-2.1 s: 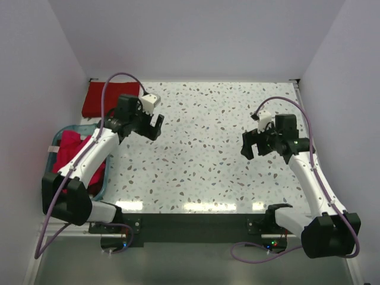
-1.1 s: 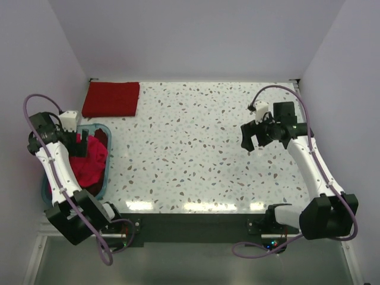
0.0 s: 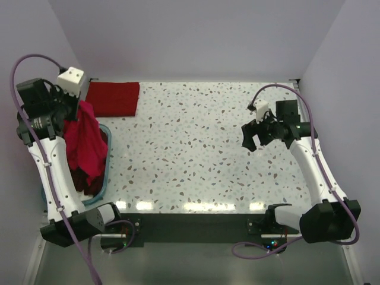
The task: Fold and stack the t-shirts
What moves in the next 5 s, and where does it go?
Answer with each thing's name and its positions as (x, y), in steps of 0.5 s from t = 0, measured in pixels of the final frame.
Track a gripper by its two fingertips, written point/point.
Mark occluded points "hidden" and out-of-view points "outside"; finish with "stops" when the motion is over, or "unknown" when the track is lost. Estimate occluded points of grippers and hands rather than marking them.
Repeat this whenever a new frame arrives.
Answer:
bright pink-red t-shirt: (84, 142) (162, 101) (211, 110) (213, 142) (213, 142) (213, 142) (213, 142) (216, 139) (226, 111) (217, 105) (216, 150)
robot's left gripper: (78, 105)/(78, 105) (158, 57)/(158, 57) (142, 99)/(155, 108) (158, 132)/(166, 143) (170, 120)/(178, 128) (170, 104)/(179, 111) (171, 112)/(177, 117) (179, 115)/(179, 115) (160, 78)/(160, 78) (122, 87)/(122, 87) (129, 138)/(129, 138)
robot's right gripper: (243, 144)/(258, 133) (244, 144)/(261, 133) (250, 146)/(268, 135) (249, 150)/(262, 142) (246, 119)/(257, 114) (244, 112)/(254, 108) (246, 117)/(246, 117) (252, 115)/(252, 115) (275, 84)/(275, 84) (287, 89)/(287, 89) (271, 123)/(271, 123)

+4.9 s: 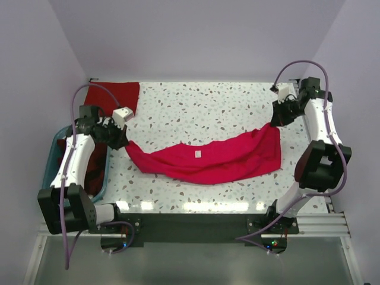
bright pink-red t-shirt: (217, 159) (210, 85) (215, 145) (215, 145) (215, 145) (217, 147) (218, 150) (218, 150) (219, 150) (218, 154) (212, 161)
robot's left gripper: (129, 143)/(129, 143) (122, 93)/(122, 93) (130, 129)/(130, 129) (131, 116)/(131, 116) (134, 116)/(134, 116) (133, 110)/(133, 110) (133, 113)/(133, 113) (137, 113)/(137, 113) (139, 113)/(139, 113) (140, 115)/(140, 115) (140, 122)/(140, 122)
robot's right gripper: (271, 125)/(271, 124) (291, 92)/(291, 91) (273, 139)/(284, 126) (261, 137)/(270, 131) (267, 156)/(276, 150) (282, 151)/(282, 151) (280, 143)/(285, 136) (243, 120)/(249, 113) (241, 127)/(246, 123) (243, 134)/(243, 134) (241, 171)/(240, 159)

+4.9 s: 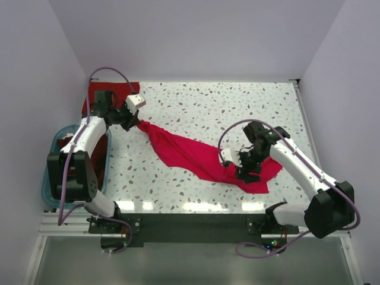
bright pink-red t-shirt: (211, 162) (212, 161) (212, 161) (212, 161) (212, 161) (212, 161) (215, 155) (218, 148) (229, 151) (230, 155) (230, 155)
robot's left gripper: (140, 122)/(140, 122) (142, 121)/(142, 121) (142, 120)/(142, 120) (142, 120)/(142, 120) (142, 120)/(142, 120) (142, 119)/(142, 119) (142, 118)/(142, 118) (134, 114)/(134, 114) (138, 114)/(139, 120) (139, 121)/(143, 125) (142, 142)/(148, 142)
robot's right gripper: (244, 183)/(241, 170) (228, 153)/(232, 147) (237, 157)/(239, 154) (238, 162)/(242, 160) (237, 160)/(241, 158) (236, 159)/(239, 157) (241, 149)/(241, 149) (273, 115)/(273, 115) (286, 107)/(286, 107) (277, 127)/(278, 127) (278, 127)/(278, 127)

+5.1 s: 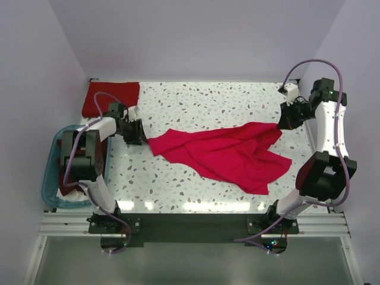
bright pink-red t-shirt: (230, 155) (230, 155) (226, 151) (216, 128) (205, 90) (194, 90) (197, 126) (202, 137) (208, 148) (211, 153) (211, 154)
robot's left gripper: (142, 144)/(148, 142) (149, 140)/(152, 139) (148, 129)/(148, 129) (133, 87)/(133, 87) (100, 31)/(100, 31) (33, 28)/(33, 28) (51, 21)/(51, 21) (150, 94)/(150, 94) (158, 78)/(158, 78) (162, 89)/(162, 89) (159, 81)/(165, 85)
robot's right gripper: (278, 127)/(278, 127) (278, 127)/(278, 127) (279, 124)/(279, 123) (285, 97)/(285, 97) (305, 54)/(305, 54) (361, 49)/(361, 49) (351, 51)/(351, 51) (281, 111)/(281, 111) (276, 105)/(276, 105) (274, 99)/(274, 99) (273, 100)/(273, 100)

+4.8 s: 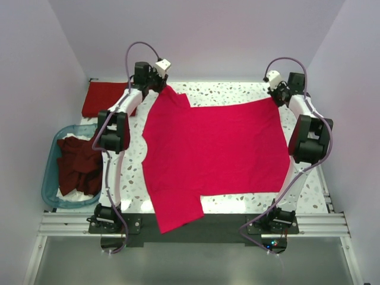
bright pink-red t-shirt: (211, 154) (211, 154) (211, 154) (211, 154) (211, 153) (211, 154) (211, 154) (211, 154) (211, 158) (212, 162) (213, 166)
robot's left gripper: (162, 82)/(166, 85) (152, 87)/(158, 91) (155, 95)/(161, 98) (159, 96)/(161, 97) (162, 93)/(162, 93) (159, 92)/(159, 92) (156, 100)/(156, 100) (152, 101)/(152, 101) (151, 111)/(151, 111) (151, 123)/(151, 123) (154, 139)/(154, 139)
robot's right gripper: (274, 100)/(274, 99) (274, 99)/(274, 99) (274, 100)/(274, 100) (274, 99)/(274, 99) (274, 97)/(275, 97) (275, 99)/(275, 99) (277, 99)/(277, 99) (282, 100)/(283, 100) (283, 106)/(283, 106) (282, 114)/(282, 114) (280, 129)/(280, 129)

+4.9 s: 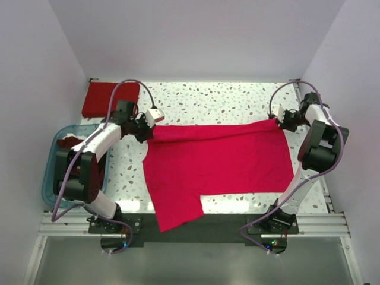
robot's left gripper: (153, 137)/(153, 137) (153, 143)/(153, 143) (152, 139)/(152, 139) (153, 144)/(153, 144) (153, 147)/(153, 147) (156, 145)/(156, 145) (155, 144)/(157, 148) (161, 139)/(164, 142) (168, 142)/(171, 144) (167, 138)/(170, 141) (168, 136)/(171, 139)
robot's right gripper: (280, 128)/(280, 128) (281, 130)/(281, 130) (284, 130)/(284, 130) (283, 142)/(283, 142) (285, 137)/(285, 136) (287, 133)/(287, 133) (285, 142)/(287, 132) (274, 130)/(275, 126) (271, 137)/(273, 134) (274, 142)/(275, 140) (275, 143)/(276, 141)

